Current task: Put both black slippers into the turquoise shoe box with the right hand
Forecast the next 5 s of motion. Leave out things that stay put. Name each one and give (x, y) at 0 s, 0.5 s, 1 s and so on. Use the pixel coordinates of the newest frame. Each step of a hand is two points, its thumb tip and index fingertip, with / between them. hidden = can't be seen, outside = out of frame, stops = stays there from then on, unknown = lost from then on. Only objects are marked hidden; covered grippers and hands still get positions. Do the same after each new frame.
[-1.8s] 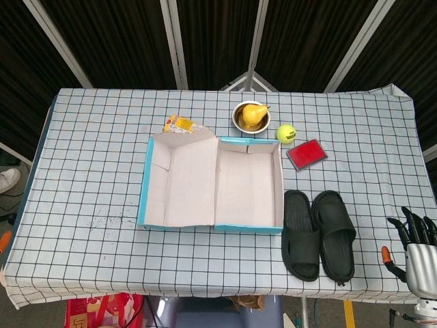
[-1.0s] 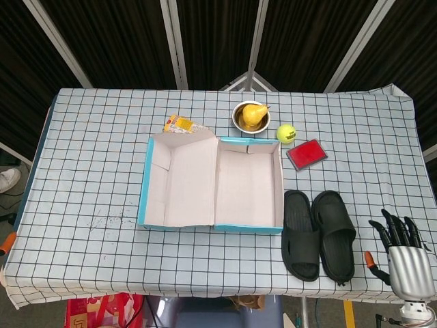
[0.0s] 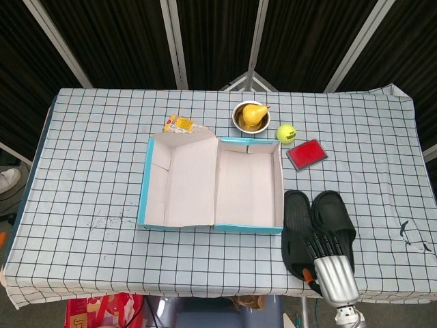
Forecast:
black slipper: (300, 236) (300, 236) (300, 236) (300, 236) (300, 236) (300, 235) (304, 232) (318, 212) (303, 182) (262, 163) (238, 170)
right robot hand: (305, 269)/(307, 242) (302, 269)/(301, 236) (302, 267)/(299, 233) (302, 264)/(297, 227) (303, 263)/(296, 225) (303, 261)/(299, 228) (308, 258)/(306, 227) (321, 241)/(322, 209) (306, 213)/(307, 176) (267, 193)/(269, 152) (242, 194)/(247, 155)

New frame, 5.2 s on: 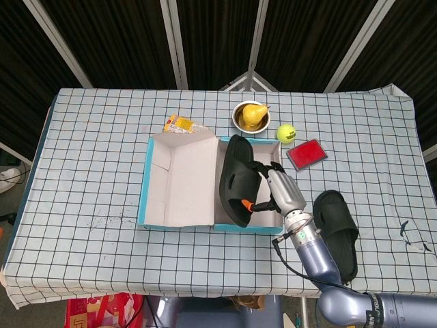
black slipper: (239, 181) (237, 191) (227, 185) (225, 179) (224, 178) (225, 182) (229, 185) (229, 185) (226, 187) (227, 185) (229, 181)
right robot hand: (243, 201)/(247, 164) (241, 204)/(246, 169) (231, 198)/(236, 164) (229, 191)/(234, 159) (228, 192)/(232, 160) (230, 197)/(233, 166) (234, 197)/(238, 168) (233, 199)/(238, 169) (230, 201)/(235, 170) (232, 202)/(234, 173) (236, 200)/(237, 172)

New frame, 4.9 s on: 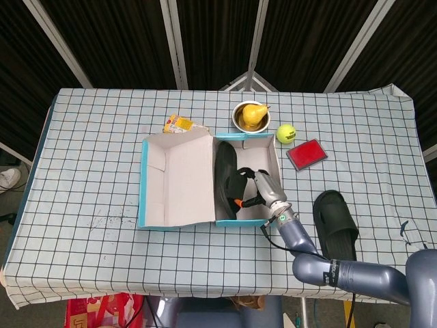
black slipper: (229, 181) (230, 180) (234, 181) (233, 181) (232, 184) (231, 187) (233, 189) (232, 185) stops
turquoise shoe box: (211, 180) (212, 179) (212, 179) (212, 180) (212, 184) (213, 188) (215, 190) (215, 186) stops
right robot hand: (236, 200)/(237, 172) (237, 201)/(238, 172) (240, 203)/(241, 175) (239, 204)/(240, 175) (240, 207)/(239, 178) (241, 211)/(240, 180) (244, 211)/(241, 179) (241, 206)/(240, 175) (239, 207)/(242, 169) (242, 211)/(245, 167) (252, 209)/(254, 162)

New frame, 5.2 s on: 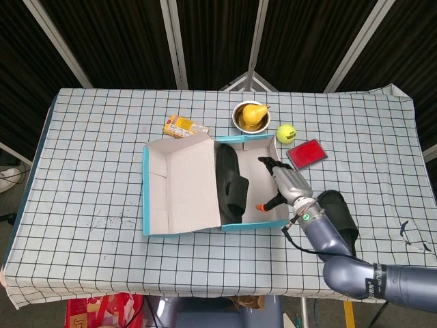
black slipper: (337, 236) (337, 236) (337, 236) (337, 236) (337, 236) (337, 236) (337, 236) (337, 236) (336, 236) (335, 236) (339, 225)
right robot hand: (257, 206)/(259, 159) (309, 211)/(305, 162) (328, 210)/(319, 163) (339, 214)/(328, 170) (344, 221)/(336, 178) (343, 226)/(336, 184) (343, 230)/(335, 188) (342, 230)/(335, 190) (342, 231)/(335, 193) (341, 230)/(336, 195) (346, 220)/(344, 184)

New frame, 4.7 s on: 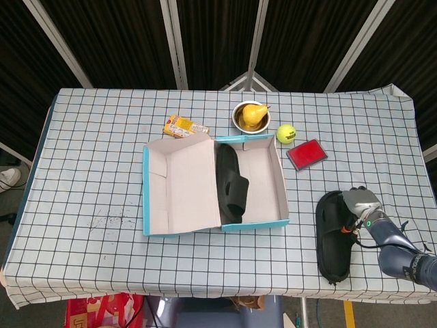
black slipper: (335, 236) (341, 218) (337, 200) (290, 179) (266, 162) (263, 163) (263, 169) (263, 174) (262, 178) (259, 181) (258, 183)
right robot hand: (342, 230)/(337, 195) (349, 214)/(349, 177) (347, 196)/(351, 158) (301, 177)/(306, 135) (278, 163)/(282, 122) (275, 165)/(278, 124) (276, 170)/(277, 131) (276, 176)/(276, 138) (274, 181)/(273, 144) (270, 183)/(268, 148) (268, 184)/(265, 150)

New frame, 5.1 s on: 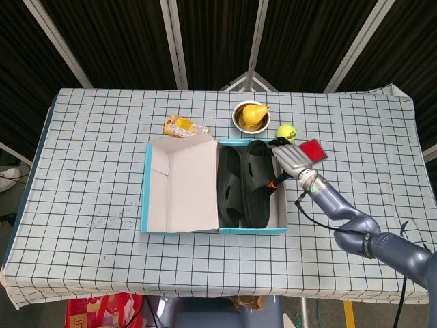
black slipper: (258, 183) (258, 183) (262, 184) (266, 185) (266, 185) (266, 185) (266, 185) (265, 185) (265, 186) stops
right robot hand: (268, 184)/(264, 151) (268, 184)/(263, 152) (274, 185)/(266, 151) (278, 189)/(271, 151) (282, 192)/(271, 148) (290, 189)/(276, 146) (264, 170)/(260, 154) (247, 165)/(243, 150) (250, 170)/(245, 158) (252, 175)/(248, 165) (255, 175)/(248, 161)

